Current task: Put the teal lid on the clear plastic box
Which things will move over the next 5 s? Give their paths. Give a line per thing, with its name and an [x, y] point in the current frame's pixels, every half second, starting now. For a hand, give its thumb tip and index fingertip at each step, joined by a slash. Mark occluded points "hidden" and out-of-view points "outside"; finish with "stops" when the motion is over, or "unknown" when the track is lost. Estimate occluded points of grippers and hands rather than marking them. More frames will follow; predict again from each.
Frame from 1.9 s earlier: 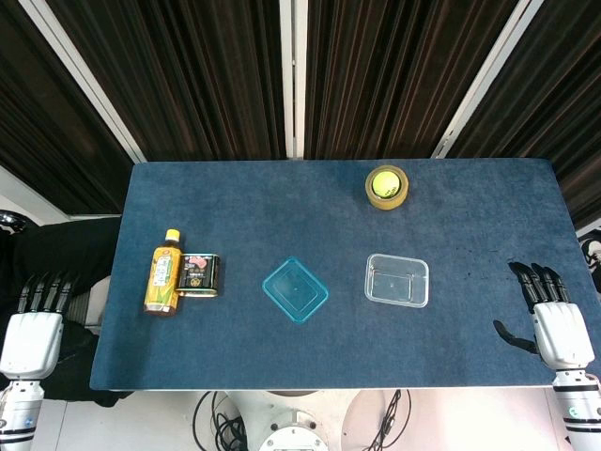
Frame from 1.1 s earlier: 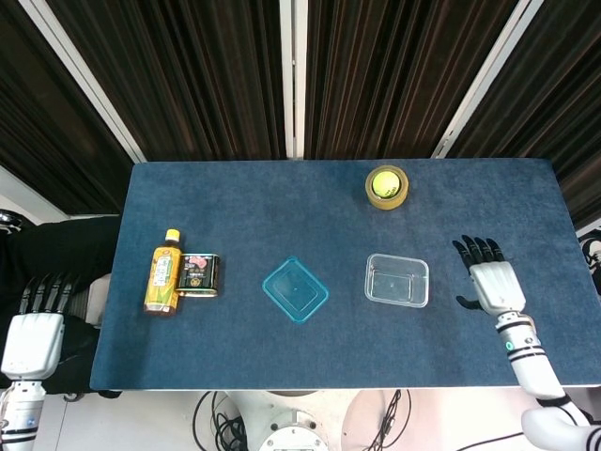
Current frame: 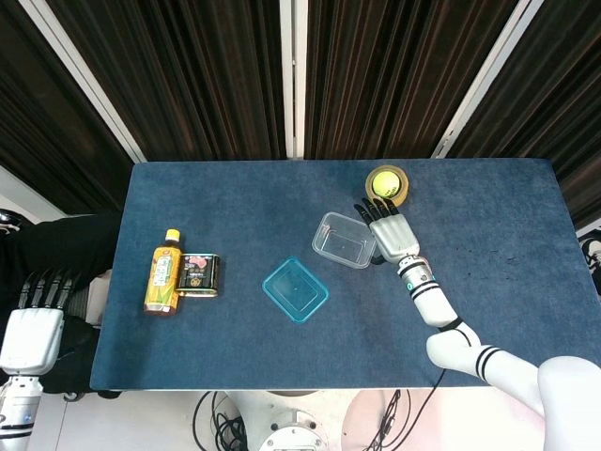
teal lid: [295, 289] [295, 289] [295, 289] [295, 289] [295, 289] [296, 289] [301, 286] [315, 262] [345, 241] stops
left robot hand: [83, 344]/[79, 272] [158, 321]/[180, 264] [231, 308]/[265, 268] [279, 298]/[318, 272] [285, 296]/[321, 275] [285, 297]/[321, 275] [286, 294]/[323, 267] [293, 280]/[332, 238] [329, 257]/[362, 217] [339, 259]/[367, 223] [338, 259]/[364, 217]
right robot hand: [371, 260]/[354, 205] [420, 268]/[414, 207] [461, 291]/[469, 228] [490, 306]/[506, 242] [497, 308]/[516, 244] [500, 311]/[521, 247] [499, 312]/[522, 248] [499, 312]/[520, 247] [504, 308]/[526, 244] [508, 307]/[531, 243] [510, 309]/[533, 244]

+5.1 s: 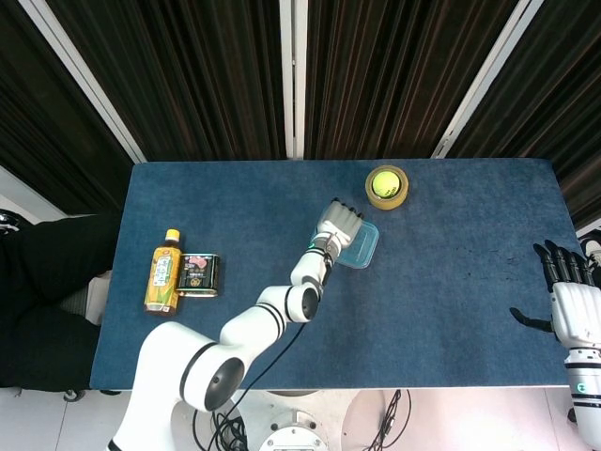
left robot hand: [337, 258]/[363, 215] [340, 259]/[365, 218] [345, 262]/[366, 218] [347, 266]/[366, 219] [348, 267]/[366, 217] [346, 267]/[364, 215] [337, 264]/[362, 212] [321, 257]/[345, 214] [330, 269]/[358, 235] [333, 275]/[362, 243] [327, 274]/[359, 237]
right robot hand: [511, 309]/[533, 244] [513, 311]/[538, 247] [516, 311]/[543, 247] [518, 312]/[545, 248] [520, 312]/[547, 248] [518, 312]/[546, 248] [517, 313]/[544, 249] [505, 312]/[528, 247] stops

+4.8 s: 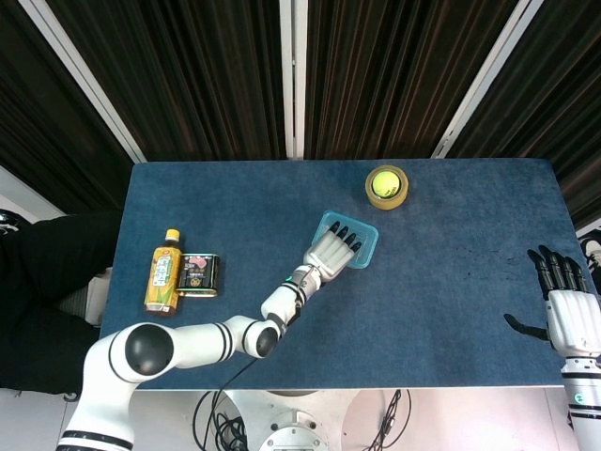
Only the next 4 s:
left robot hand: [332, 275]/[361, 243] [322, 272]/[357, 229] [316, 260]/[342, 224] [316, 266]/[345, 230] [305, 282]/[334, 251] [304, 284]/[332, 253] [277, 265]/[302, 219] [232, 255]/[249, 197] [137, 273]/[135, 212]
right robot hand: [504, 315]/[528, 251] [507, 316]/[532, 252] [509, 317]/[534, 253] [509, 317]/[535, 252] [503, 317]/[528, 252] [505, 318]/[531, 253] [507, 317]/[532, 251] [506, 316]/[530, 250] [496, 316]/[516, 251]

